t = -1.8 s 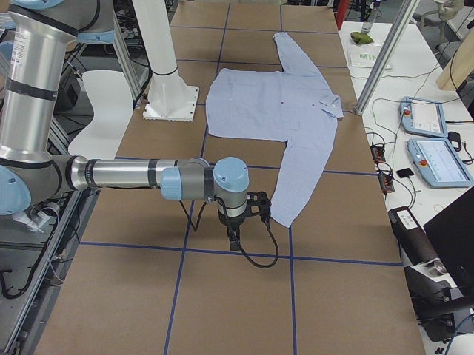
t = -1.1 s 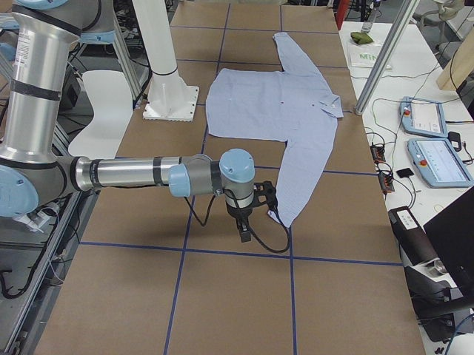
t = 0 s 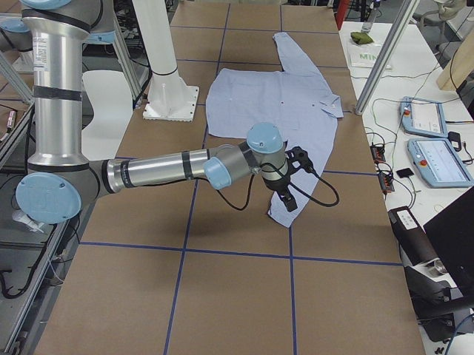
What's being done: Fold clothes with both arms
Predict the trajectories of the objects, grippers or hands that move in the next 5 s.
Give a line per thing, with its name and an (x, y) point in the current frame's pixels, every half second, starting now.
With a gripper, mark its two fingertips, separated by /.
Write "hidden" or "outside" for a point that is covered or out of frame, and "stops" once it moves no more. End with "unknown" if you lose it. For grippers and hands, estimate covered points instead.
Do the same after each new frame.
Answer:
light blue long-sleeved shirt: (279, 116) (279, 116) (279, 116) (279, 116) (279, 116) (279, 116) (279, 115) (279, 113) (278, 112) (277, 108) (275, 104)
robot's right gripper: (277, 188)/(290, 208) (290, 187)/(296, 207) (284, 196)/(287, 214) (277, 201)/(280, 218) (272, 206)/(274, 220) (272, 209)/(273, 220) (274, 212)/(274, 212) (281, 194)/(281, 194) (299, 146)/(299, 146) (301, 91)/(302, 91) (296, 65)/(296, 65)

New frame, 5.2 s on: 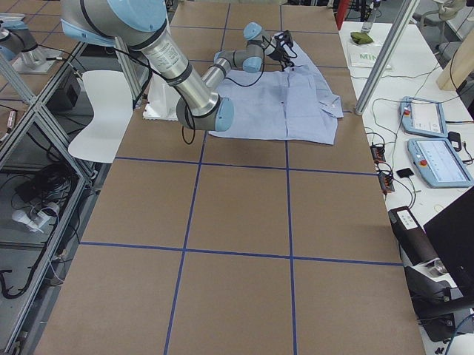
robot's left gripper: outside outside outside outside outside (285, 2)/(282, 8) (282, 16)/(281, 21) (281, 25)/(279, 30) (279, 28)/(278, 33) (280, 30)/(278, 36) (280, 33)/(278, 38)
robot's right gripper: (292, 66)/(292, 66) (287, 66)/(288, 71) (290, 59)/(291, 70) (299, 72)/(301, 84) (304, 81)/(307, 94) (303, 94)/(309, 108) (303, 107)/(311, 122) stops

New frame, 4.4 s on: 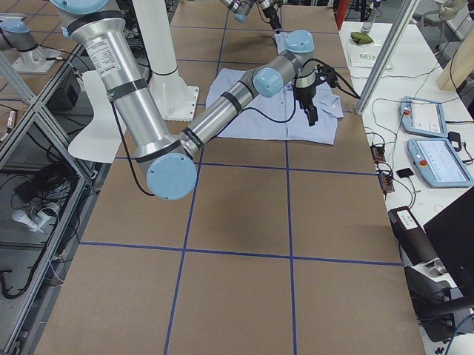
robot's left gripper: (280, 30)/(278, 35) (280, 32)/(278, 38) (279, 34)/(277, 39) (279, 35)/(277, 40) (278, 37)/(277, 39) (278, 39)/(278, 39) (281, 41)/(281, 41) (300, 44)/(300, 44) (306, 57)/(306, 57) (296, 76)/(296, 76) (286, 92)/(286, 93)

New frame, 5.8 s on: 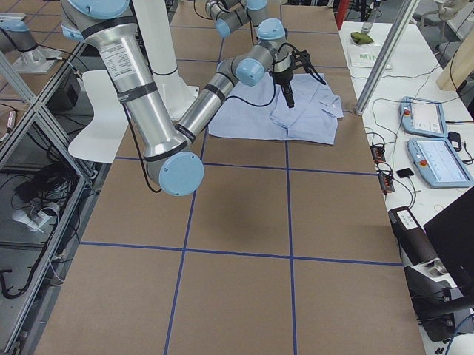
robot's left gripper: (274, 70)/(272, 77) (257, 44)/(252, 50) (243, 37)/(239, 41) (226, 52)/(224, 58) (223, 64)/(222, 70) (225, 67)/(224, 73) (226, 67)/(226, 74) (226, 68)/(226, 74) (226, 69)/(225, 75) stops
robot's right gripper: (286, 91)/(291, 107) (253, 91)/(254, 106) (225, 99)/(223, 114) (221, 99)/(219, 113) stops

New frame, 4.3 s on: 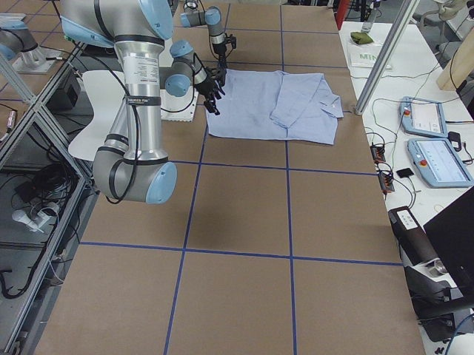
robot's left gripper: (226, 69)/(225, 75) (226, 71)/(226, 74) (226, 72)/(226, 73) (226, 72)/(226, 72) (226, 72)/(226, 72) (226, 71)/(226, 71) (226, 71)/(226, 72) (226, 72)/(226, 72) (226, 72)/(226, 72) (226, 71)/(226, 71) (224, 65)/(224, 65)
robot's right gripper: (220, 100)/(218, 114) (220, 100)/(219, 115) (220, 101)/(219, 115) (218, 104)/(216, 118) (213, 116)/(211, 128) (212, 127)/(211, 132) (212, 129)/(211, 134) (214, 131)/(213, 136) (214, 133)/(213, 136) (214, 133)/(214, 133) (215, 122)/(215, 122)

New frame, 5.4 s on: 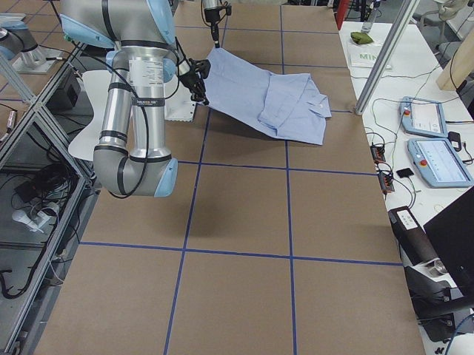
light blue long-sleeved shirt: (267, 98) (267, 98) (268, 99) (275, 101) (280, 104) (282, 105) stops
robot's left gripper: (218, 49)/(218, 49) (227, 34)/(227, 34) (251, 39)/(251, 39) (267, 40)/(267, 40) (285, 49)/(285, 49) (301, 59)/(301, 59) (304, 67)/(304, 67) (307, 65)/(307, 65) (309, 63)/(309, 63) stops
robot's right gripper: (208, 104)/(208, 104) (211, 90)/(211, 91) (231, 85)/(231, 85) (258, 83)/(258, 83) (283, 96)/(283, 96) (298, 108)/(298, 108) (302, 124)/(302, 124) (309, 119)/(309, 119) (310, 123)/(310, 123) stops

